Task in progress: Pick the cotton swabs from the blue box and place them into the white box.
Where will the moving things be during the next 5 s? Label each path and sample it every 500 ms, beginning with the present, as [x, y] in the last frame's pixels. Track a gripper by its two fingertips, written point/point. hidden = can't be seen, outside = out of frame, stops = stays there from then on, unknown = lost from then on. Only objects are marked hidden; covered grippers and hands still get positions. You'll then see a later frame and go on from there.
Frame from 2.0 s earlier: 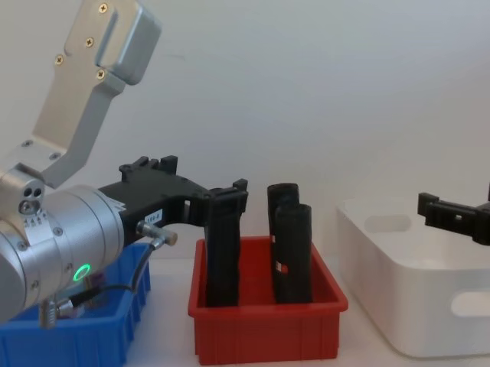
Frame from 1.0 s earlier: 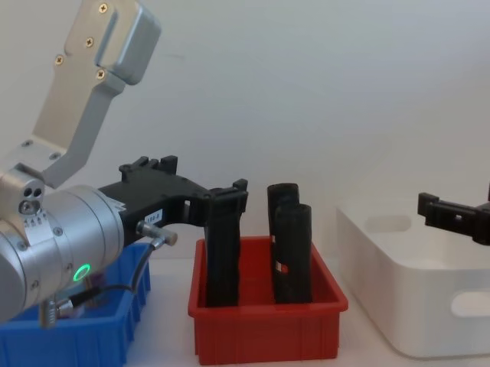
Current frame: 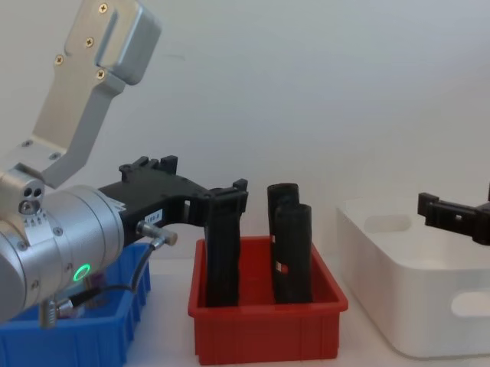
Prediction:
cotton swab jar with light blue lid: [64, 309] [64, 309] [64, 309] [64, 309] [64, 309] [64, 309] [65, 308] [70, 292] [83, 253] [101, 217] [144, 195]
left gripper: [170, 164]/[240, 188] [151, 167]/[220, 191] [106, 185]/[170, 205] [63, 214]/[126, 229] [34, 241]/[96, 252] [27, 266]/[87, 275] [35, 276]/[85, 284] [48, 262]/[88, 270] [61, 219]/[102, 229] [81, 179]/[121, 190] [126, 153]/[162, 164]

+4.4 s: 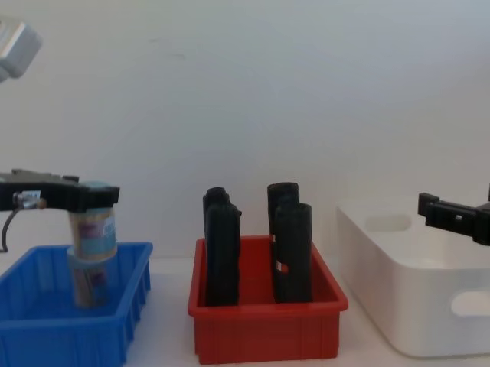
cotton swab jar with light blue lid: [93, 222] [135, 200] [177, 178] [211, 161] [220, 159] stops
left gripper: [72, 184]/[113, 196] [117, 158]/[154, 170] [162, 132]/[196, 143] [198, 114]/[229, 125] [208, 111]/[238, 122] stops
right gripper: [425, 204]/[488, 191] [425, 204]/[488, 191] [425, 204]/[488, 191] [425, 204]/[488, 191] [400, 206]/[469, 189] [338, 198]/[400, 174] [289, 193]/[346, 164] [256, 192]/[310, 162] [231, 192]/[285, 164] [207, 194]/[260, 167] [201, 190]/[246, 167]

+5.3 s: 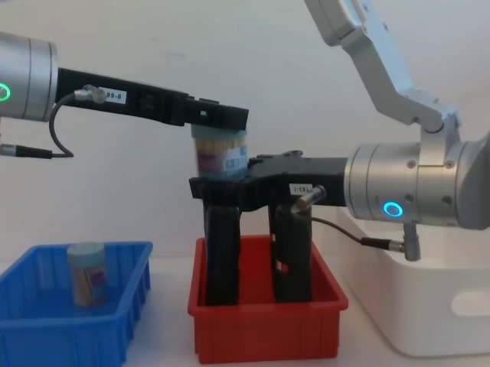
cotton swab jar with light blue lid: [221, 158] [240, 150] [273, 144] [358, 144] [429, 151] [440, 186] [437, 217] [426, 246] [415, 274] [410, 285] [410, 285]
right gripper: [197, 188]/[238, 167] [216, 182]/[257, 163] [248, 176]/[290, 159] [330, 173]/[375, 160] [399, 177]/[446, 168] [414, 208]/[458, 200] [414, 220]/[460, 212] [405, 219]/[453, 210] [396, 218]/[447, 208] [403, 190]/[459, 180] [417, 156]/[478, 146]

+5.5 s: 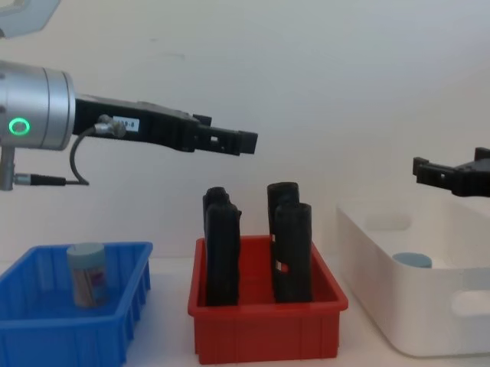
left gripper: [204, 124]/[250, 142] [199, 140]/[252, 164] [192, 152]/[251, 177] [183, 157]/[247, 183] [174, 161]/[243, 186] [170, 163]/[241, 188] stops
right gripper: [420, 166]/[482, 155] [422, 184]/[488, 172] [424, 199]/[488, 186] [425, 204]/[488, 191] [425, 204]/[488, 191] [422, 206]/[488, 193] [404, 215]/[470, 200] [367, 221]/[426, 203] [326, 224]/[377, 205] [290, 229]/[335, 209] [275, 236]/[315, 219]

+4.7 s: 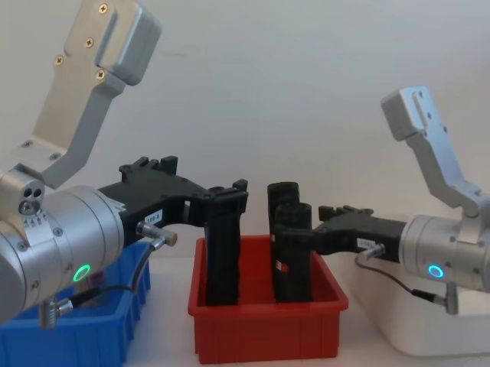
black garbage bag roll: [292, 264] [291, 263] [289, 257] [300, 212] [346, 174] [390, 155] [419, 180] [430, 239] [429, 270] [425, 272] [421, 275]
right gripper: [281, 232]/[325, 213] [270, 239]/[309, 222] [273, 228]/[305, 217] [287, 177]/[320, 171] [334, 138]/[367, 133] [379, 118]/[413, 114] [406, 141]/[441, 137] [411, 164]/[453, 158] [409, 169]/[457, 160] [406, 165]/[460, 155] [403, 161]/[463, 150]

